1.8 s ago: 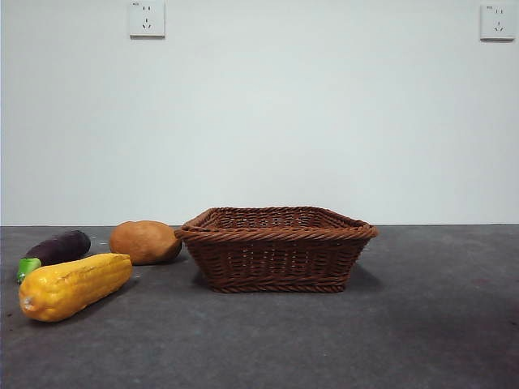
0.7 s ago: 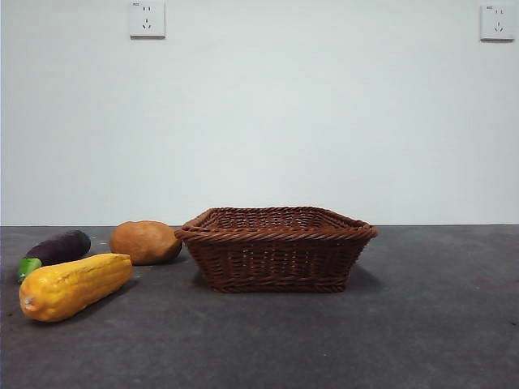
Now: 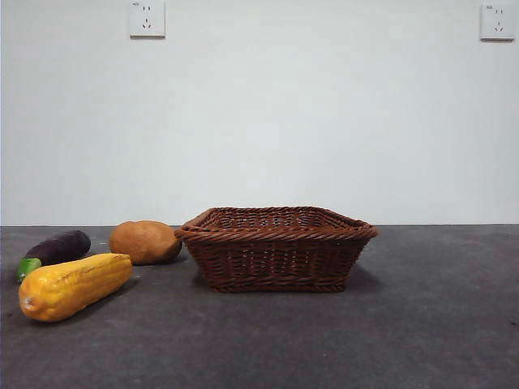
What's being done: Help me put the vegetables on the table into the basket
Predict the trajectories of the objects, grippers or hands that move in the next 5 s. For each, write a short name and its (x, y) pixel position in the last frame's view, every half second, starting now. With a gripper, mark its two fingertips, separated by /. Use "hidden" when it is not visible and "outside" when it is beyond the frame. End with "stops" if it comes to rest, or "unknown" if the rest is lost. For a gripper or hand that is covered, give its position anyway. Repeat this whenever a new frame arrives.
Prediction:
brown wicker basket: (277, 249) (277, 249) (277, 249) (277, 249) (278, 246) (291, 208) (329, 131) (366, 64) (367, 64) (372, 68) (364, 144)
yellow corn cob: (74, 287) (74, 287) (74, 287) (74, 287) (74, 287) (74, 287) (74, 287) (74, 287) (73, 286) (88, 265) (77, 95)
left gripper: outside outside outside outside outside outside outside (21, 219)/(94, 205) (52, 275)/(112, 278) (77, 254)/(120, 263) (64, 83)/(110, 90)
right gripper: outside outside (382, 43)/(444, 96) (309, 156)/(369, 183) (305, 224)/(364, 242) (321, 182)/(349, 189) (355, 102)/(365, 103) (384, 34)/(394, 35) (386, 34)/(395, 36) (390, 39)/(399, 41) (380, 110)/(391, 111)

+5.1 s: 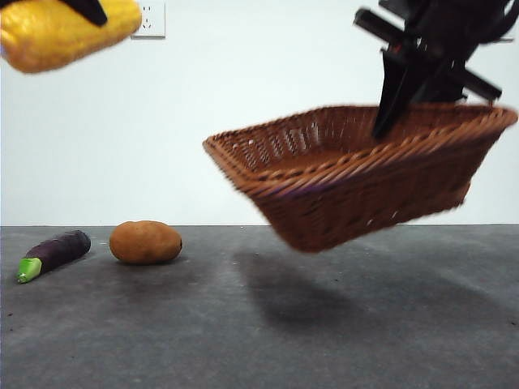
brown wicker basket: (359, 174) (299, 209) (306, 217) (320, 190) (348, 131) (386, 126) (388, 129) (392, 135) (372, 171) (302, 194) (259, 196)
yellow corn cob: (68, 30) (254, 123) (282, 195) (301, 183) (331, 123) (367, 123) (371, 126) (378, 135) (361, 172) (293, 195) (252, 197)
brown potato: (145, 242) (145, 242) (145, 242) (145, 242) (145, 242) (145, 242) (145, 240) (143, 227) (138, 117) (199, 75) (259, 145)
left gripper: (55, 18)/(102, 24) (236, 119)/(290, 112) (253, 192)/(327, 171) (197, 135)/(260, 100) (99, 102)/(127, 109) (139, 192)/(156, 202) (143, 231)/(160, 237) (142, 222)/(160, 229) (131, 109)/(156, 111) (184, 67)/(223, 64) (242, 140)/(292, 140)
right gripper: (375, 138)/(386, 139) (332, 169)/(342, 169) (335, 173)/(346, 173) (346, 146)/(356, 147) (373, 81)/(384, 83) (411, 75)/(424, 77) (409, 79)/(422, 81) (408, 89)/(421, 91) (386, 132)/(399, 133) (340, 156)/(352, 157) (312, 152)/(324, 153)

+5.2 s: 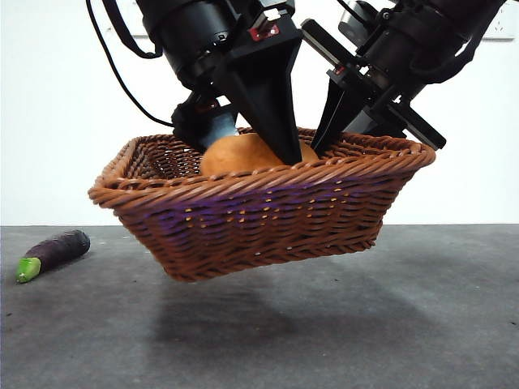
brown wicker basket: (261, 201) (267, 182) (289, 121) (310, 126) (314, 145) (270, 201) (187, 211) (190, 219) (201, 204) (295, 127) (413, 177)
yellow corn cob: (256, 203) (261, 184) (282, 121) (303, 127) (307, 148) (262, 209) (181, 215) (188, 222) (198, 206) (291, 128) hidden
brown potato: (259, 168) (250, 153) (267, 88) (283, 91) (287, 114) (255, 176) (186, 177) (187, 184) (196, 170) (274, 102) (395, 161)
purple eggplant: (54, 254) (54, 254) (54, 254) (54, 254) (59, 211) (80, 11) (149, 61) (146, 157) hidden hidden (371, 174)
left gripper: (242, 162)/(297, 165) (129, 80)/(187, 61) (15, 151)/(82, 155) (24, 247)/(82, 253) (47, 208)/(79, 213) (67, 8)/(105, 6) (140, 61)/(184, 53) (143, 154)/(182, 147) (144, 151)/(192, 120) outside outside
right gripper: (311, 155)/(322, 156) (313, 142)/(324, 143) (331, 82)/(342, 84) (341, 85)/(352, 87) (344, 105)/(356, 106) (315, 162)/(326, 163) (262, 161)/(274, 163) (262, 168)/(274, 169) (270, 155)/(282, 156) (339, 90)/(349, 92) (434, 144)/(444, 146)

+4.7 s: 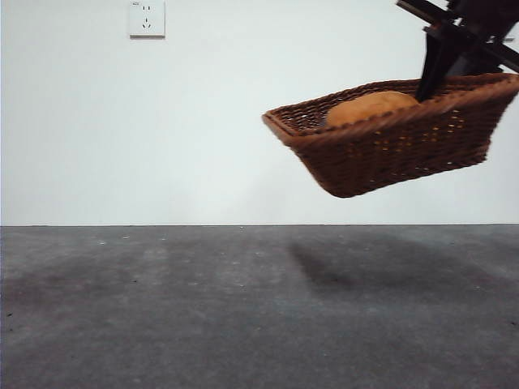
brown wicker basket: (395, 133) (428, 216) (434, 262) stops
brown potato: (374, 117) (414, 200) (430, 244) stops
purple eggplant: (350, 135) (389, 209) (401, 247) stops
right gripper: (418, 100)/(427, 102) (449, 183)/(459, 184) (474, 233)/(486, 235) (475, 92)/(505, 109) outside outside outside outside outside outside outside

